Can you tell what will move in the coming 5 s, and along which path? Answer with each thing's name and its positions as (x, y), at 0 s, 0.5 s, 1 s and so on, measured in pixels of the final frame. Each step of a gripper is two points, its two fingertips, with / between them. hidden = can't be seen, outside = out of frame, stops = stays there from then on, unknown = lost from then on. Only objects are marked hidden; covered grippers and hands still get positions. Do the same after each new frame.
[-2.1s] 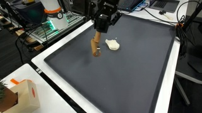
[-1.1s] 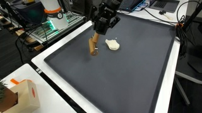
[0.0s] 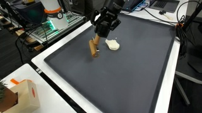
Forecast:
wooden dough roller: (95, 46) (95, 46) (95, 47) (96, 46) (101, 43) (105, 37) (108, 30) (111, 25) (113, 20) (113, 22) (110, 28)
black robot gripper: (97, 31)/(106, 34) (97, 31)/(106, 34) (98, 32)/(106, 35) (99, 31)/(106, 34) (102, 28)/(106, 30) (107, 21)/(108, 23) (111, 12)/(109, 15) (114, 6)/(110, 7) (116, 0)/(111, 1) (116, 3)/(110, 5) (114, 13)/(107, 15)

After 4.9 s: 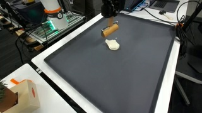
wooden dough roller: (110, 28) (111, 32) (112, 37) (111, 38) (110, 38) (108, 37) (110, 38) (113, 40) (114, 41) (114, 40) (113, 40)
black robot gripper: (114, 12)/(107, 14) (115, 18)/(108, 20) (115, 23)/(108, 25) (114, 25)/(107, 27) (113, 25)/(106, 27) (111, 25)/(104, 27) (113, 26)/(106, 28) (116, 26)/(109, 29) stops

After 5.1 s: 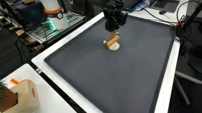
wooden dough roller: (113, 40) (110, 38) (108, 36) (107, 31) (106, 27) (104, 26) (102, 26) (101, 30) (100, 36) (99, 39) (99, 39)
black robot gripper: (116, 26)/(109, 29) (113, 26)/(107, 28) (111, 23)/(105, 25) (110, 16)/(104, 18) (108, 9)/(104, 11) (105, 7)/(104, 9) (102, 8)/(104, 11) (103, 13)/(102, 16) (104, 19)/(102, 21) (105, 22)/(102, 24) (106, 22)/(102, 24)

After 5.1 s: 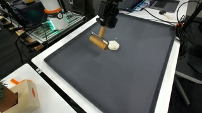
wooden dough roller: (99, 39) (100, 40) (101, 40) (101, 42) (101, 43) (101, 44) (101, 44) (102, 43) (104, 40) (107, 35) (109, 31)
black robot gripper: (106, 22)/(102, 24) (107, 23)/(103, 26) (109, 24)/(105, 27) (109, 26)/(105, 28) (109, 27)/(105, 29) (110, 28)/(105, 30) (110, 28)/(105, 30) (110, 27)/(106, 29) (110, 24)/(107, 27) (110, 19)/(108, 22) (111, 15)/(110, 18)

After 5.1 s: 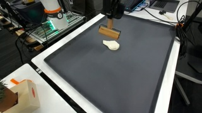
wooden dough roller: (110, 30) (113, 27) (117, 25) (120, 23) (119, 24) (118, 25) (118, 26) (117, 27) (117, 28) (117, 28) (115, 28)
black robot gripper: (111, 15)/(110, 17) (115, 15)/(113, 17) (118, 14)/(117, 17) (120, 15)/(119, 18) (119, 17)/(117, 20) (119, 19)/(116, 22) (119, 21)/(115, 24) (119, 23)/(113, 26) (118, 24)/(112, 27) (118, 24)/(112, 27) (116, 22)/(112, 25)

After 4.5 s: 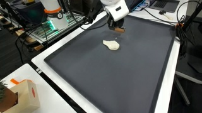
wooden dough roller: (117, 28) (115, 28) (113, 27) (111, 27) (107, 24) (108, 21) (108, 20) (108, 21) (108, 30) (109, 38) (108, 39)
black robot gripper: (118, 24)/(112, 28) (116, 22)/(112, 25) (114, 20)/(112, 23) (112, 17)/(111, 21) (108, 11)/(110, 14) (107, 5)/(112, 7) (107, 4)/(113, 6) (107, 5)/(113, 7) (107, 16)/(113, 18) (107, 25)/(114, 26) (107, 27)/(114, 28)

